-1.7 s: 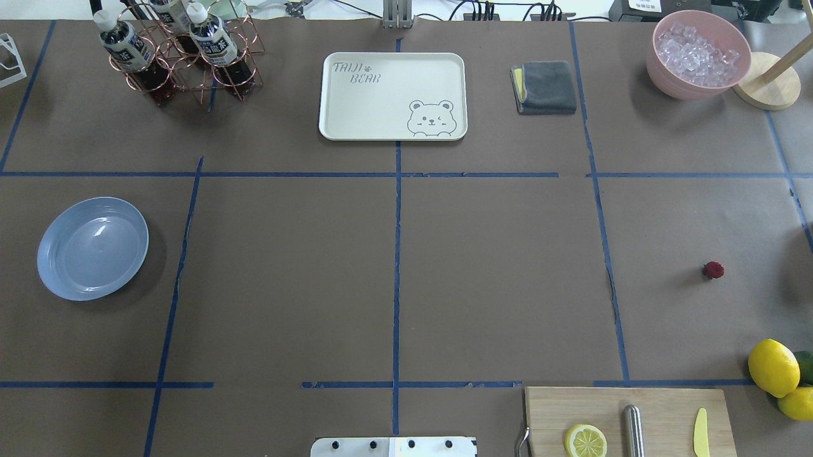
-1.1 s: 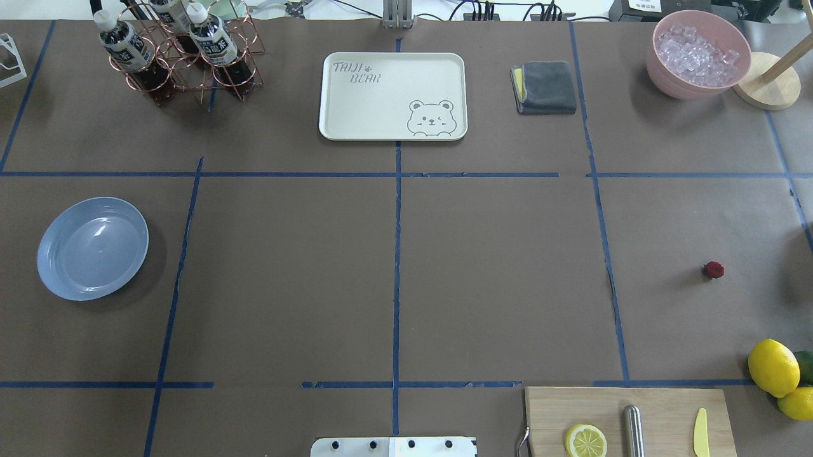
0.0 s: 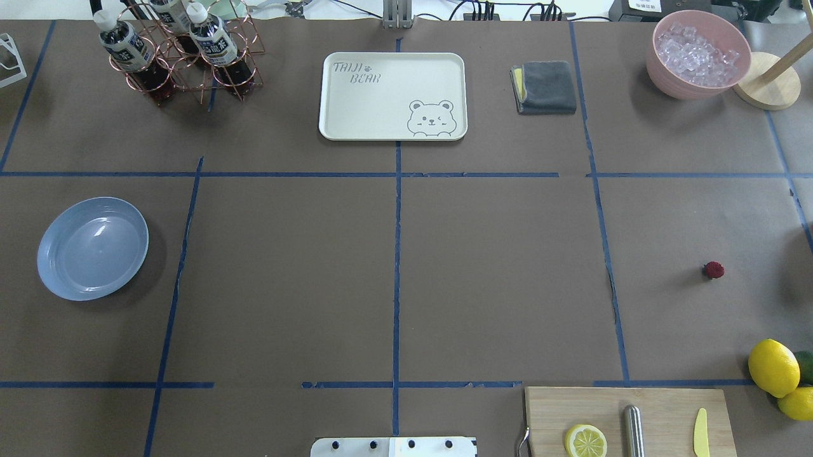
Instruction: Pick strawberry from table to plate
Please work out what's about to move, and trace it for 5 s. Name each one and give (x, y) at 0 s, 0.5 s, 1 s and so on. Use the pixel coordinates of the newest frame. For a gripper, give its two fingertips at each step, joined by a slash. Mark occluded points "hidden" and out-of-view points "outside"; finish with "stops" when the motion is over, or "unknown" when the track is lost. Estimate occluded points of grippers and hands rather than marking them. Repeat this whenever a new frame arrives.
blue plate: (93, 248) (93, 248) (93, 248) (93, 248) (93, 248) (94, 248) (120, 240) (164, 223) (208, 207) (300, 235) (393, 263)
robot's left gripper: outside outside (1, 216)/(38, 228) (32, 223)/(67, 234) (44, 229)/(72, 238) (53, 235)/(74, 242) (65, 236)/(71, 238) (87, 229)/(90, 230) (142, 203)/(145, 203) (276, 235)/(278, 234) (342, 262)/(345, 262)

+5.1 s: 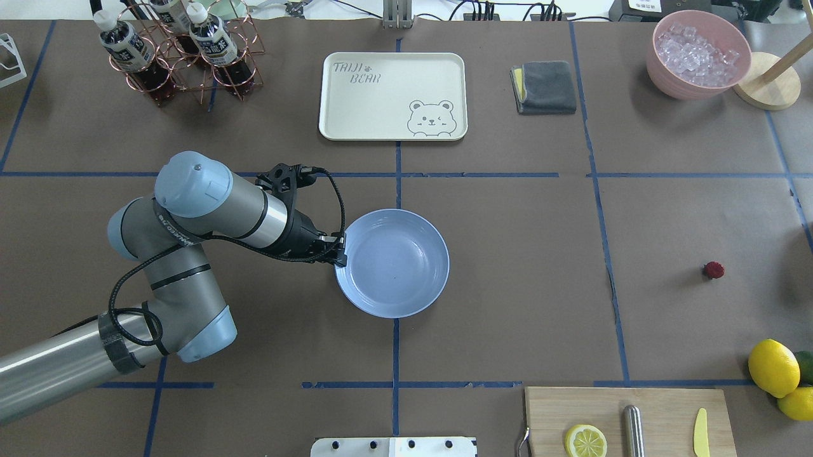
robot's left gripper: (344, 263)/(346, 262) (345, 262)/(348, 262) (347, 262)/(349, 262) (348, 262)/(350, 262) (350, 263)/(353, 263) (350, 263)/(353, 263) (347, 264)/(358, 263) (335, 251)/(364, 248) (309, 233)/(342, 228) (289, 235)/(323, 230) (288, 236)/(323, 230)
robot's right gripper: outside outside outside outside outside outside outside outside (757, 205)/(799, 203) (706, 240)/(749, 240) (697, 266)/(740, 263)

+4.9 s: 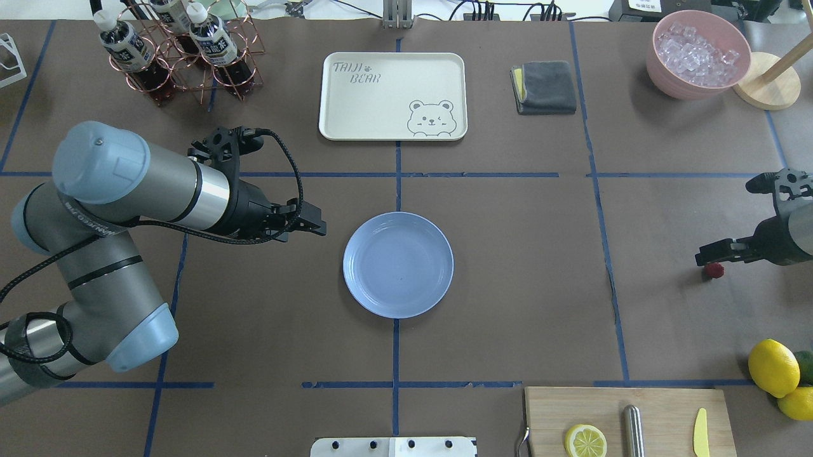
robot's left gripper: (288, 236)/(323, 230) (288, 235)/(323, 229) (287, 235)/(323, 229) (286, 235)/(322, 229) (284, 231)/(321, 225) (246, 200)/(283, 192) (187, 182)/(224, 180) (135, 172)/(177, 171) (123, 169)/(165, 169) stops
robot's right gripper: (698, 259)/(742, 257) (694, 276)/(736, 273) (701, 276)/(717, 275) (697, 268)/(713, 266) (663, 243)/(678, 242) (549, 233)/(564, 237) (439, 250)/(455, 257) (396, 256)/(412, 263) (392, 263)/(407, 269) stops

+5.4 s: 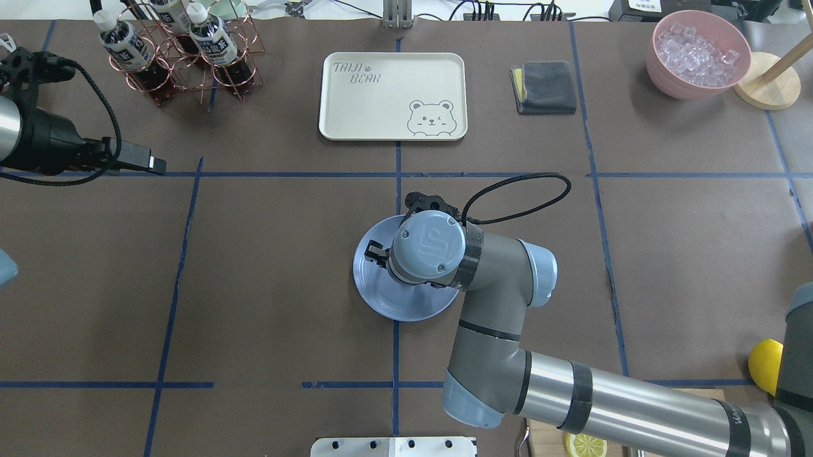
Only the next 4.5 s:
robot's left gripper: (123, 170)/(164, 170) (116, 168)/(158, 168) (42, 157)/(85, 166) outside outside outside outside outside outside outside
robot's right gripper: (374, 255)/(417, 273) (400, 224)/(447, 245) (533, 208)/(584, 218) (714, 187)/(765, 184) outside outside outside outside outside outside

